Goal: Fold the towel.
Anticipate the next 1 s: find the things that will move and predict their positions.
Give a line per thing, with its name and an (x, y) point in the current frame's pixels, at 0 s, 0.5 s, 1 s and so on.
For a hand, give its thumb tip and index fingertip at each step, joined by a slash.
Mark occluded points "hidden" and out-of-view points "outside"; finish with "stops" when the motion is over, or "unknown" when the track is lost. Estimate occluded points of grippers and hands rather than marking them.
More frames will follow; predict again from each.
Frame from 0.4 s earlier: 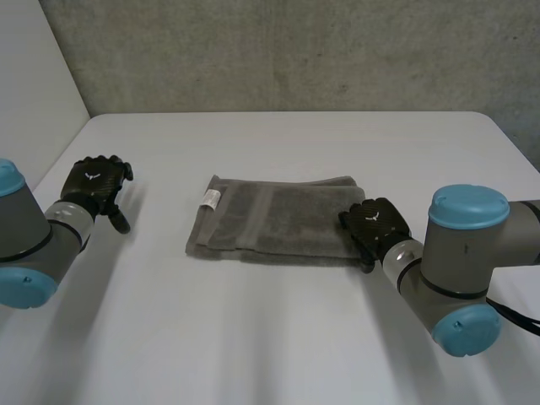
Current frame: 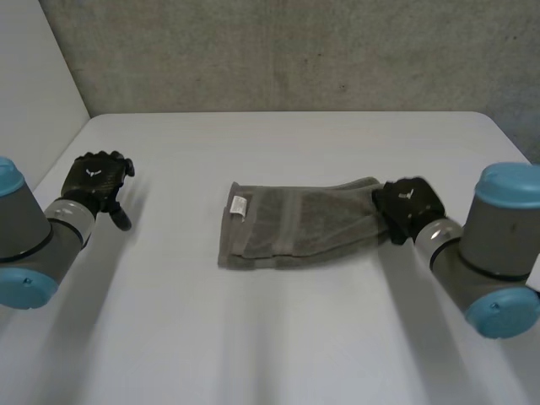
gray towel: (299, 224) (257, 226) (249, 235)
left hand: (127, 227)/(132, 175) (154, 179)/(154, 117) (211, 195)/(219, 135)
right hand: (395, 241)/(376, 201) (230, 250)/(205, 213) (311, 242)/(283, 165)

